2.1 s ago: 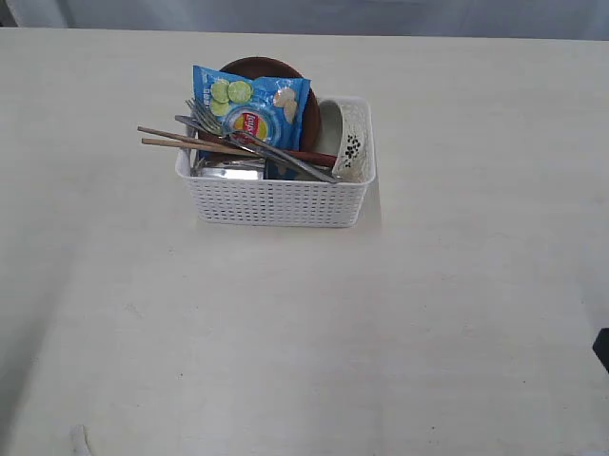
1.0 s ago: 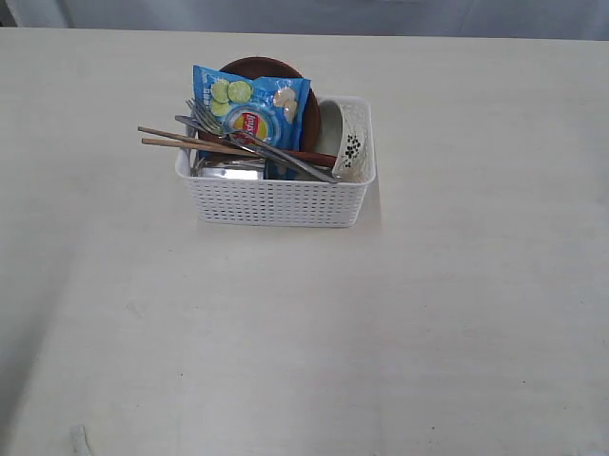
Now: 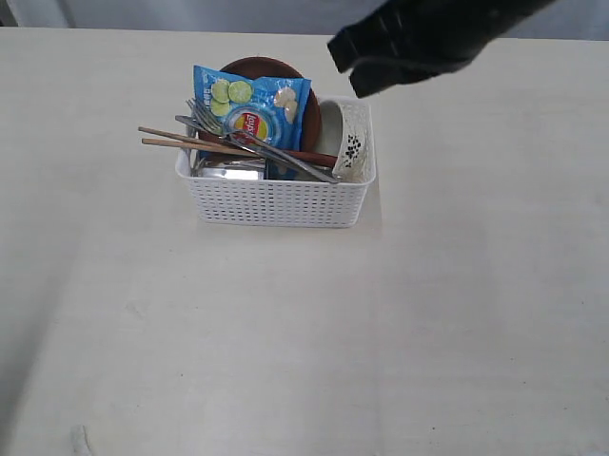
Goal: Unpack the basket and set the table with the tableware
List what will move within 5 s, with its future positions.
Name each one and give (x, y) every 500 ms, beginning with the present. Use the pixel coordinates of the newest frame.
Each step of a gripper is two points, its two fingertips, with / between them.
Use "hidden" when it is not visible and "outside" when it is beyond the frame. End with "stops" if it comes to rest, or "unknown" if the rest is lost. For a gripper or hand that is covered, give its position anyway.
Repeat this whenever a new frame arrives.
metal fork: (260, 142) (260, 142) (260, 142) (261, 131) (261, 98) (171, 124) (107, 217) (118, 265) (150, 267) (171, 270) (174, 276)
robot's right gripper: (357, 83)/(357, 83) (263, 63)/(263, 63) (257, 118)/(257, 118) (247, 167)/(272, 136) (257, 112)/(259, 110) (180, 98)/(185, 97) (43, 236)/(49, 236) (128, 267)/(133, 267) (164, 267)/(168, 267) (170, 268)/(174, 268) (155, 267)/(187, 268)

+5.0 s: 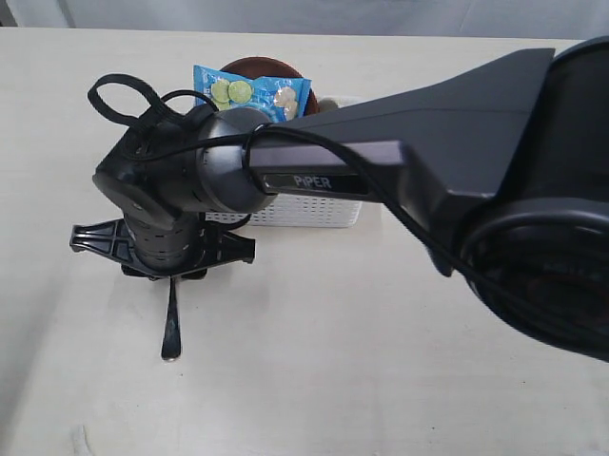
robot's right gripper: (155, 267)/(187, 268) (140, 277)/(182, 281) (134, 289)/(176, 293) (153, 266)/(193, 266) (161, 250)/(200, 248) (168, 247)/(207, 245) (130, 215)/(178, 200) (253, 94)/(284, 66) (248, 147)/(267, 118) (241, 153)/(259, 125) (249, 140)/(251, 137)

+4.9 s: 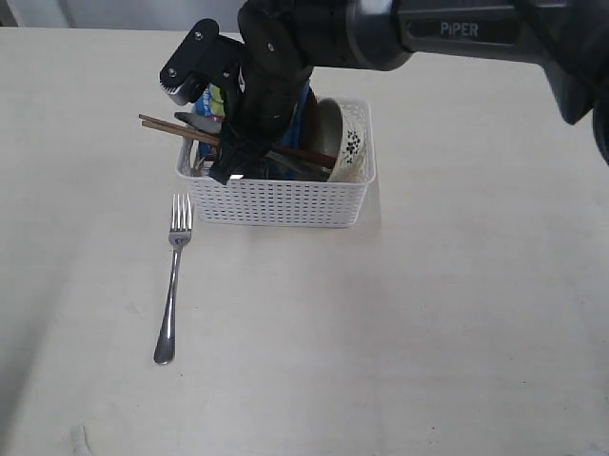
wooden chopstick: (231, 144) (230, 146) (230, 146) (240, 142) (246, 119) (250, 86) (265, 62) (306, 54) (438, 103) (536, 156) (509, 210)
wooden chopstick: (234, 144) (233, 148) (233, 148) (241, 143) (240, 142) (235, 146) (236, 150) (238, 153) (241, 155) stops
metal table knife: (251, 146) (249, 147) (249, 147) (251, 147) (256, 130) (265, 102) (256, 121) (244, 146) stops
robot's right gripper: (245, 149)/(254, 135) (247, 103)/(247, 103) (237, 157)/(258, 126) (233, 148)/(240, 138) (232, 119)/(236, 113) (235, 95)/(238, 90) (258, 15)/(264, 11) (245, 10)/(250, 7) outside (521, 149)/(527, 150) (488, 179)/(522, 186)

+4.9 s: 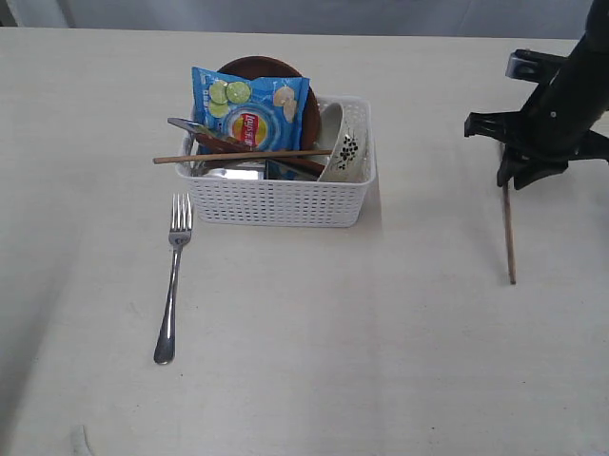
wooden chopstick: (243, 156) (243, 156) (243, 156) (243, 156) (243, 155) (243, 155) (240, 153) (237, 142) (241, 119) (244, 133) (244, 133)
dark red wooden spoon: (257, 153) (257, 153) (257, 153) (257, 153) (257, 153) (257, 153) (257, 153) (257, 145) (261, 108) (292, 68) (444, 133)
robot's right gripper: (498, 179)/(514, 182) (446, 91)/(484, 100) (241, 89)/(267, 61) (215, 157)/(238, 117) (209, 155)/(234, 116) (214, 177)/(236, 139) (205, 164)/(229, 126) (205, 157)/(220, 134) (195, 91)/(201, 81) (207, 19)/(214, 10) (460, 17)/(471, 15)

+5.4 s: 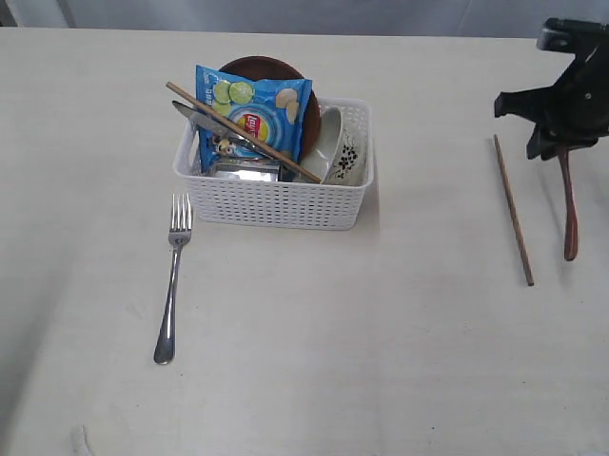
wooden chopstick: (514, 211) (496, 210) (459, 210) (457, 210) (455, 211) (454, 211) (454, 211) (454, 211) (454, 211) (454, 211) (433, 211)
wooden chopstick: (244, 133) (244, 133) (244, 133) (244, 134) (244, 135) (250, 114) (261, 79) (286, 38) (413, 27) (532, 89) (521, 189)
dark red wooden spoon: (566, 185) (533, 220) stops
metal table knife: (243, 142) (243, 142) (243, 142) (243, 142) (243, 142) (241, 122) (239, 87) (251, 44) (375, 31) (493, 98) (484, 202)
robot's right gripper: (527, 154)/(537, 155) (497, 176)/(534, 182) (309, 35)/(345, 27) (200, 129)/(223, 96) (196, 141)/(217, 111) (204, 122)/(209, 116) (185, 33)/(190, 26) outside outside (503, 44)/(512, 42) (472, 160)/(479, 162)

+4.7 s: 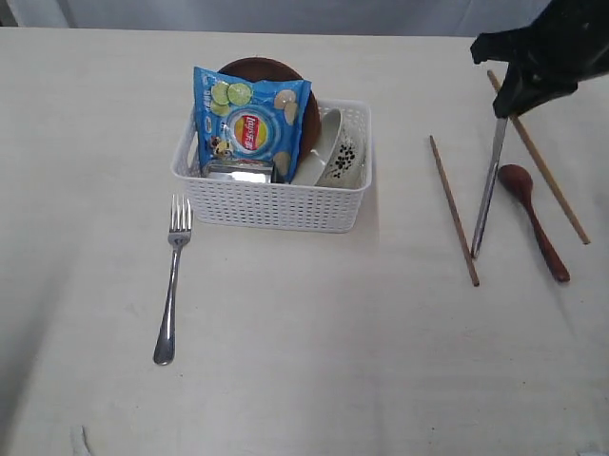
wooden chopstick: (454, 211) (419, 211) (401, 210) stops
wooden chopstick: (539, 157) (509, 211) (504, 201) (505, 210) (505, 220) stops
metal table knife: (494, 166) (477, 226) (485, 214) (483, 216) (481, 219) (481, 219) (484, 219) (448, 180) (328, 152) (226, 203) (124, 254)
robot's right gripper: (495, 110)/(503, 110) (466, 172)/(473, 174) (469, 161)/(476, 162) (461, 164)/(485, 169) (468, 204)/(496, 204) (466, 220)/(494, 220) (474, 230)/(484, 230) (446, 189)/(455, 188) (319, 158)/(330, 159) (119, 203)/(133, 204) (84, 254)/(98, 256)

